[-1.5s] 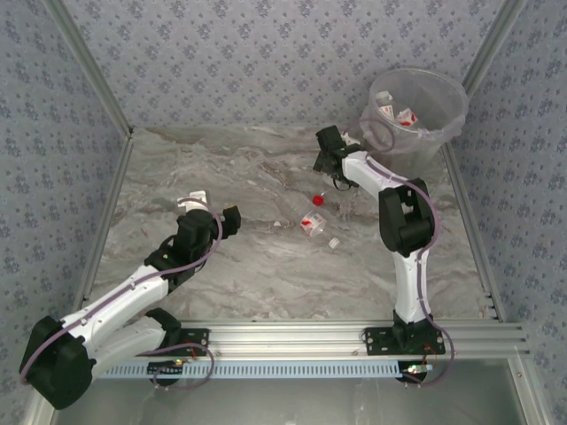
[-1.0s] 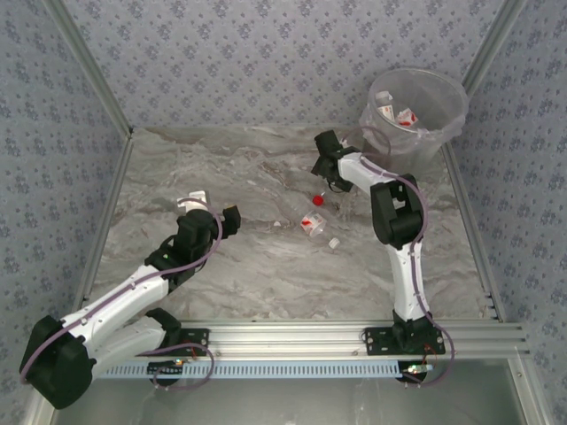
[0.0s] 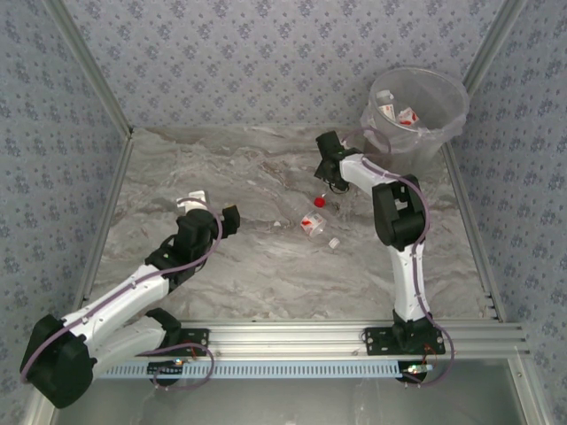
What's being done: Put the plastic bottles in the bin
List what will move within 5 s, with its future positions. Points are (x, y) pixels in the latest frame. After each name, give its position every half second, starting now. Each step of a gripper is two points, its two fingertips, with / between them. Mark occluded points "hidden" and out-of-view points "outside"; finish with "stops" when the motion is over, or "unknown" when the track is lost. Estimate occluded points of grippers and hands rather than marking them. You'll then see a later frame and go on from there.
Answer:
clear bottle with red cap: (337, 171) (335, 160) (334, 149) (339, 135) (369, 111) (399, 87) (425, 69) (435, 79) (425, 108) (420, 116) (417, 117)
robot's left gripper: (197, 212)/(228, 204) (200, 210)/(231, 202) (207, 209)/(237, 201) (209, 209)/(239, 202) (216, 206)/(245, 199) (229, 205)/(256, 197) (239, 206)/(264, 197) (233, 204)/(260, 195) (232, 204)/(259, 195) (228, 206)/(256, 197) (215, 209)/(241, 195)
robot's right gripper: (326, 174)/(340, 181) (326, 169)/(341, 175) (322, 153)/(337, 158) (325, 137)/(339, 140) (347, 119)/(363, 120) (407, 82)/(425, 86) (415, 69)/(434, 70) (430, 80)/(455, 79) (418, 86)/(454, 84) (379, 96)/(417, 95) (320, 148)/(351, 136)

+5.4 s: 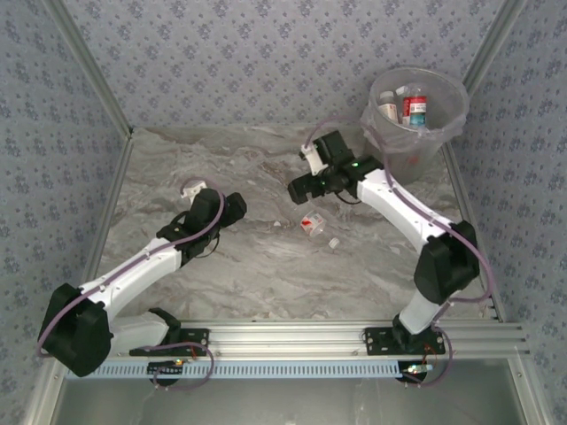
clear bottle with white cap: (307, 219) (308, 219) (309, 220) (318, 202) (342, 175) (370, 132) (399, 84) (418, 68) (432, 85) (439, 97) (439, 99)
robot's left gripper: (208, 213)/(235, 197) (205, 216)/(232, 199) (206, 216)/(232, 200) (208, 215)/(234, 199) (213, 209)/(239, 195) (213, 209)/(239, 195) (212, 209)/(239, 195) (211, 209)/(238, 195) (208, 207)/(235, 193) (206, 208)/(233, 194) (153, 203)/(182, 185)
robot's right gripper: (295, 192)/(323, 179) (294, 225)/(319, 212) (299, 224)/(316, 216) (304, 205)/(321, 198) (324, 173)/(343, 169) (367, 99)/(390, 97) (398, 63)/(423, 59) (418, 60)/(443, 56) (423, 81)/(452, 76) (401, 78)/(431, 76) (397, 107)/(432, 110)

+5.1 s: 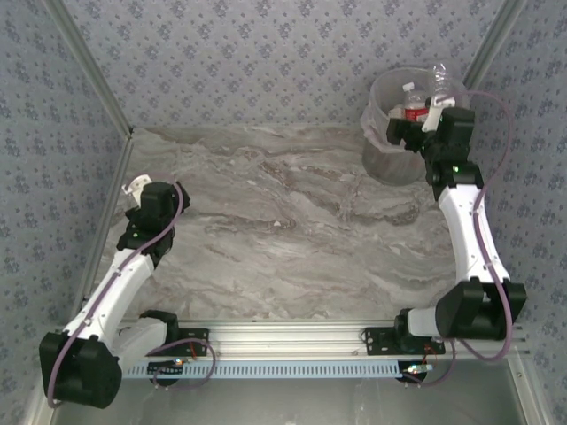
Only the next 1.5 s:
robot's left gripper: (140, 206)/(169, 186) (136, 217)/(166, 203) (153, 214)/(183, 207) (152, 209)/(182, 201)
robot's right gripper: (396, 121)/(432, 125) (393, 182)/(427, 187) (390, 199)/(422, 204) (378, 203)/(409, 204)

